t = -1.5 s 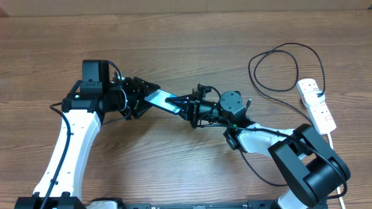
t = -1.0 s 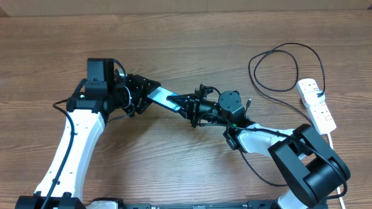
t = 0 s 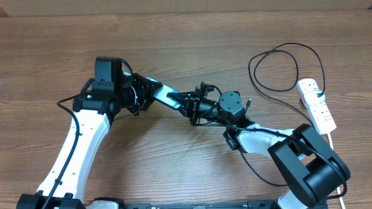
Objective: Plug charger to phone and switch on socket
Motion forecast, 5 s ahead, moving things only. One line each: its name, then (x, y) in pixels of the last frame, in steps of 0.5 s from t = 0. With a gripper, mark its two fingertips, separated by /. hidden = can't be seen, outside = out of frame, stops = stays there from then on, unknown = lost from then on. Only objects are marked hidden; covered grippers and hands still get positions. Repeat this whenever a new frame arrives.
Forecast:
Galaxy smartphone with blue screen: (163, 93) (162, 93) (160, 94) (159, 97) (162, 110) (183, 116) (184, 114) (173, 104) (167, 96) (161, 89) (156, 82)
robot's left gripper: (157, 94)/(161, 87) (159, 91)/(160, 90) (159, 90)/(159, 90) (153, 95)/(153, 95) (158, 106)/(158, 106) (185, 112)/(185, 112) (186, 111)/(186, 111) (174, 101)/(174, 101) (169, 77)/(169, 77) (177, 76)/(177, 76) (154, 74)/(154, 74)
robot's right gripper: (168, 97)/(168, 97) (168, 96)/(168, 96) (167, 95)/(167, 106) (168, 99)/(177, 111) (207, 98)/(226, 108) (240, 97)/(254, 100) (246, 109)/(251, 110) (242, 108)/(242, 108) (216, 126)/(216, 126) (209, 126)/(211, 125) (214, 127)/(229, 124)

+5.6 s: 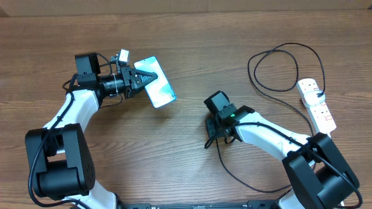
Galaxy smartphone with blue screen: (155, 82) (155, 83) (155, 83) (156, 84) (157, 84) (157, 84) (157, 81) (159, 77) (160, 74) (162, 70) (156, 69)
black charger cable: (276, 109) (275, 108) (274, 108) (278, 107) (278, 108) (276, 108) (270, 108) (267, 109) (266, 109) (264, 109) (277, 108)
robot's left gripper: (155, 77)/(155, 77) (155, 78)/(155, 77) (156, 79)/(156, 78) (156, 79)/(156, 79) (157, 80)/(157, 80) (157, 80)/(157, 80) (158, 79)/(158, 79) (166, 76)/(166, 76) (166, 71)/(166, 71) (163, 66)/(163, 66) (158, 65)/(158, 65)
robot's right gripper: (210, 129)/(220, 127) (215, 124)/(215, 124) (213, 118)/(213, 118) (244, 118)/(244, 118) (227, 118)/(242, 119) (232, 119)/(233, 119) (208, 129)/(208, 129) (187, 127)/(187, 127) (181, 116)/(181, 116) (192, 117)/(192, 117) (226, 113)/(243, 115)

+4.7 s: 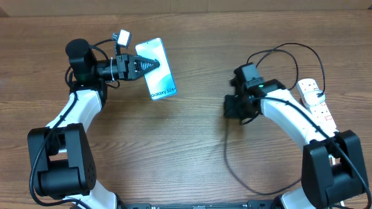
Galaxy smartphone with blue screen: (156, 69) (156, 69) (156, 69) (156, 69) (156, 69) (156, 69) (156, 69) (156, 69) (166, 71) stops
black charger cable: (276, 108) (278, 108) (278, 108) (277, 108) (277, 108) (277, 108) (277, 108) (271, 109) (262, 106) stops
robot's left gripper: (158, 65)/(158, 65) (158, 65)/(158, 65) (158, 65)/(158, 65) (158, 65)/(158, 65) (158, 65)/(158, 65) (158, 65)/(158, 65) (158, 65)/(158, 65) (158, 65)/(158, 65) (167, 67)/(167, 67) (170, 68)/(170, 68) (170, 68)/(170, 68)
robot's right gripper: (227, 113)/(229, 113) (226, 116)/(248, 119) (227, 119)/(247, 124) (230, 115)/(230, 115) (221, 116)/(234, 119) (237, 120)/(249, 123) (238, 117)/(238, 117) (208, 126)/(208, 126) (186, 120)/(186, 120) (182, 117)/(182, 117) (180, 116)/(180, 116)

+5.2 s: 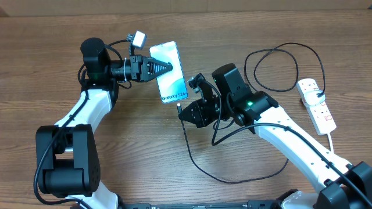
robot's right gripper: (181, 117)/(181, 117) (181, 115)/(181, 115) (180, 115)/(180, 115) (179, 114)/(179, 114) (177, 111)/(177, 111) (176, 114)/(181, 110) (175, 121)/(188, 111) (179, 109)/(186, 105) (181, 106)/(181, 106) stops

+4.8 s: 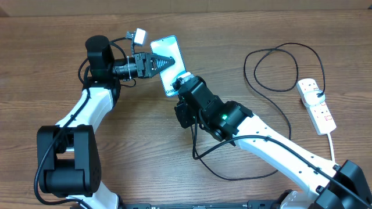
Galaxy smartphone with blue screen: (169, 66) (174, 86) (180, 106) (173, 117) (169, 122) (165, 126) (164, 123) (163, 121) stops
black charger cable: (259, 103) (259, 108) (258, 114) (254, 116) (253, 117) stops
robot's left gripper: (174, 63)/(174, 63) (183, 68)/(183, 68) (189, 98)/(189, 97) (174, 112)/(174, 112) (173, 121)/(173, 121) (167, 123)/(167, 123) (161, 119)/(165, 118) (160, 119)/(165, 118) (159, 118)/(165, 118) (157, 117)/(164, 116) (147, 109)/(158, 108)
robot's right gripper: (180, 104)/(180, 104) (175, 113)/(191, 103) (206, 112)/(236, 104) (225, 110)/(257, 111) (225, 110)/(257, 112) (225, 110)/(257, 112) (225, 109)/(257, 111) (224, 108)/(256, 110) (222, 110)/(253, 111) (222, 111)/(253, 112) (214, 94)/(245, 97)

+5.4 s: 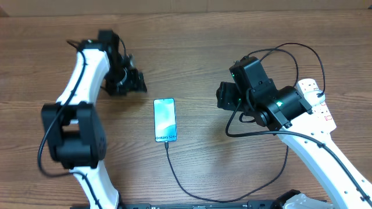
robot's left gripper: (127, 91)/(144, 88) (104, 80)/(133, 82) (66, 96)/(109, 89) (18, 48)/(63, 35) outside/(52, 30) outside/(45, 88) outside/(52, 116) outside/(43, 126) outside/(37, 134) outside/(43, 134) (18, 163)/(60, 140)
robot's right gripper: (220, 95)/(240, 97) (218, 99)/(245, 101) (223, 104)/(255, 107) (242, 110)/(276, 116) (281, 126)/(315, 146) (296, 119)/(326, 146) (331, 104)/(355, 137) (343, 102)/(365, 130) (342, 100)/(350, 109) (346, 97)/(346, 97) (331, 104)/(331, 104)

